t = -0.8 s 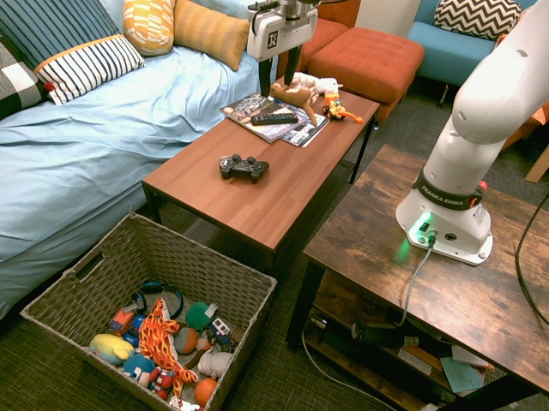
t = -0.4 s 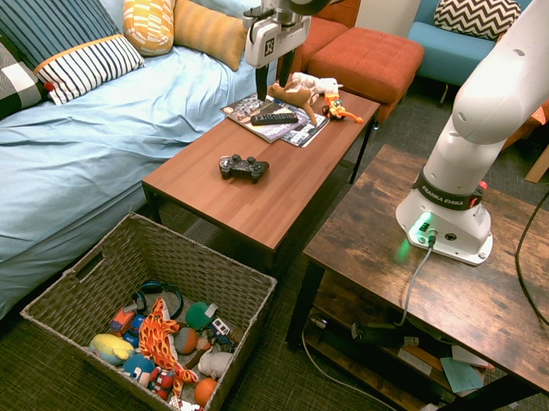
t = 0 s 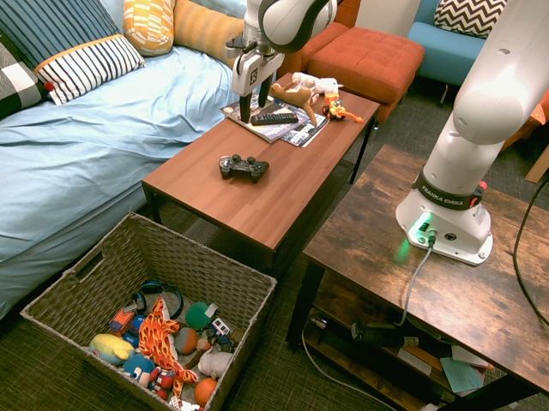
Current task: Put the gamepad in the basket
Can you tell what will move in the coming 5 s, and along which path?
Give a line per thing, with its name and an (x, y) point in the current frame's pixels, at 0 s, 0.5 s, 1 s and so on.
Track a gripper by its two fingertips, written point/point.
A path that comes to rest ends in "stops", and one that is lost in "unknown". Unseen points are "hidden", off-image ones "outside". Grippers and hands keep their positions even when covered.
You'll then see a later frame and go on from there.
black gamepad: (244, 168) (244, 168) (244, 168) (244, 168) (244, 168) (243, 167) (236, 161) (212, 169) (187, 199) (176, 234) (164, 270)
robot gripper: (245, 122)/(262, 106) (240, 140)/(253, 122) (236, 159)/(245, 140) (236, 174)/(243, 154) (237, 178)/(243, 161) (237, 177)/(242, 164) (231, 172)/(236, 160) (207, 180)/(212, 167) (179, 213)/(187, 196) (164, 250)/(176, 229) (149, 287)/(165, 262)

